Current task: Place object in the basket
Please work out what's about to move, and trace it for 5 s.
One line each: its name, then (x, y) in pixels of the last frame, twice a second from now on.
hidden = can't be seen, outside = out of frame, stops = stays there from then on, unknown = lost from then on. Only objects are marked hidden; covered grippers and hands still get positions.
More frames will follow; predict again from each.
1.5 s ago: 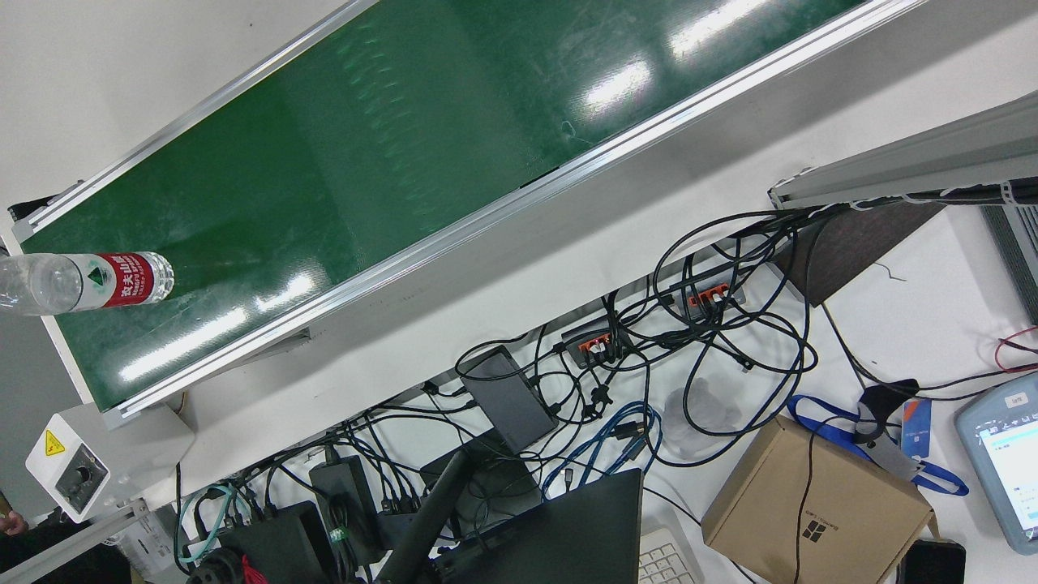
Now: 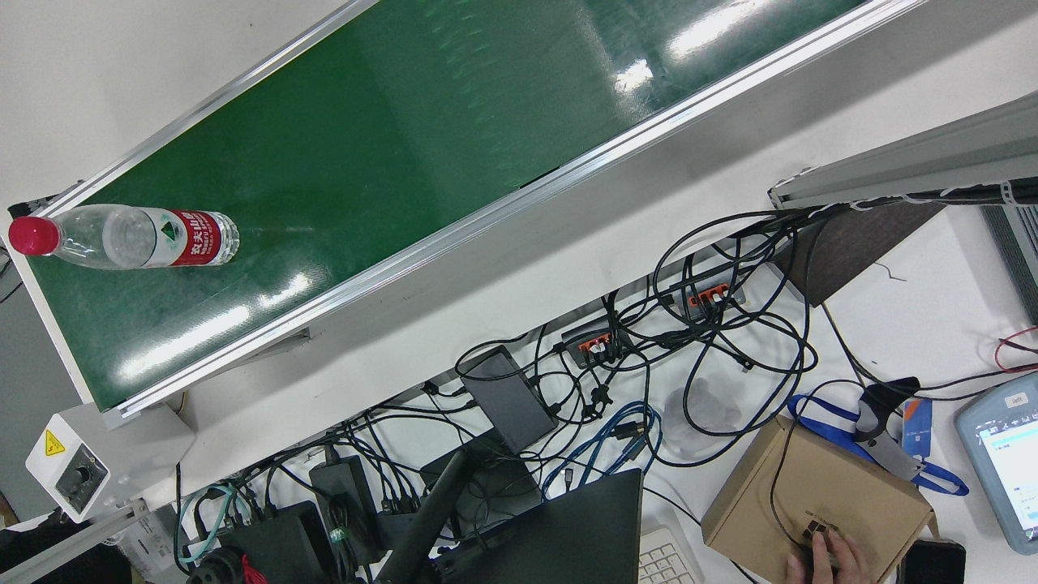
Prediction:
clear water bottle with red cap: (130, 237) (156, 220) (183, 204) (209, 187) (234, 172) (262, 155) (293, 135) (319, 118) (345, 102) (375, 84) (404, 67)
black cable with plug: (780, 479) (780, 483) (780, 488) (780, 490) (780, 490) (780, 490) (780, 490) (780, 488) (785, 488) (809, 492) (832, 496)

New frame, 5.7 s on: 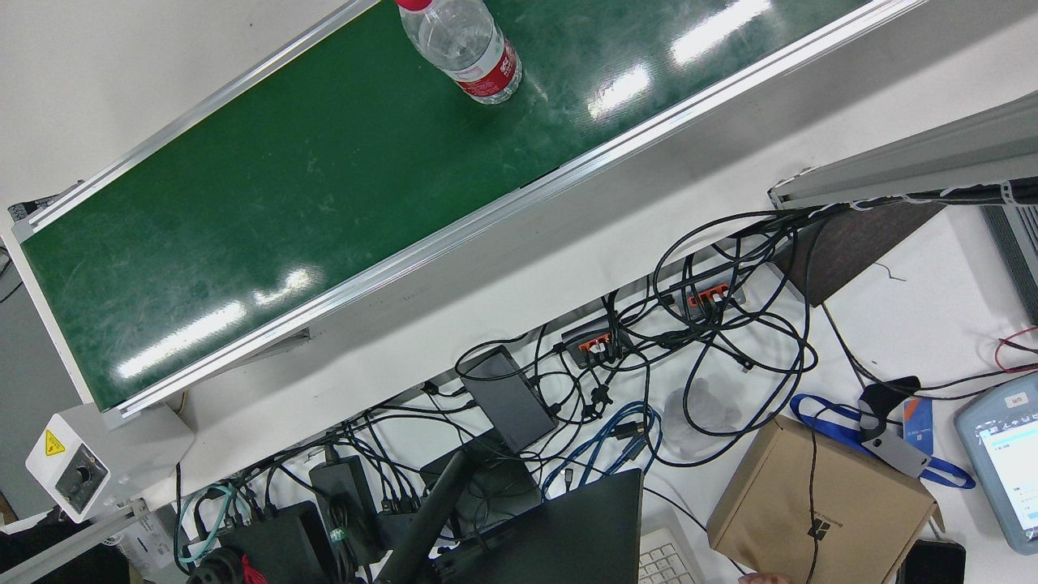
clear water bottle with red cap: (457, 37) (490, 26) (522, 15) (551, 5) hidden hidden hidden hidden hidden hidden hidden

